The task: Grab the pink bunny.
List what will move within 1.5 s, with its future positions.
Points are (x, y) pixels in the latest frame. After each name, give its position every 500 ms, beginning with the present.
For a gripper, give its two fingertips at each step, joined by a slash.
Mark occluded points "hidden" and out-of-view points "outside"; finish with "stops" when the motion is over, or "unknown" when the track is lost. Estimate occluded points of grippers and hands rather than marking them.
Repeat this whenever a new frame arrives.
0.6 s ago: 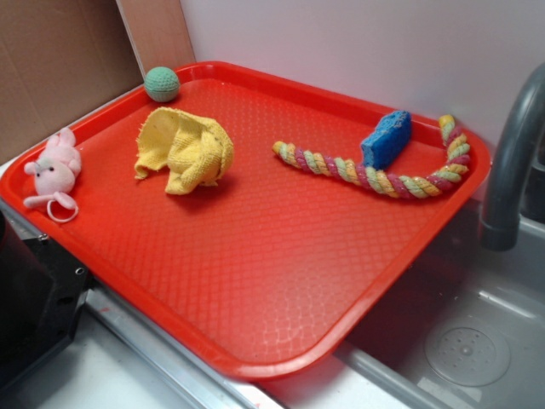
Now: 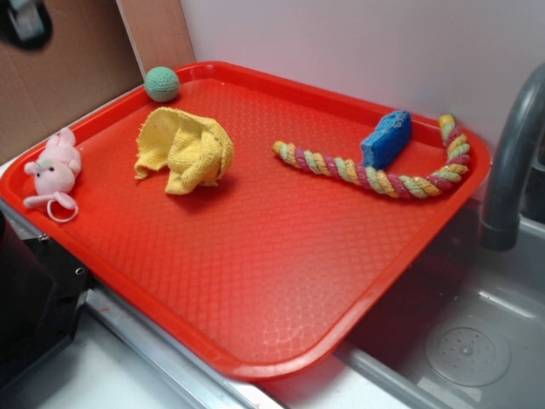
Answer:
black robot gripper: (0, 44)/(17, 43) (3, 107)/(25, 106) (7, 152)/(53, 151) (39, 163)/(82, 170)

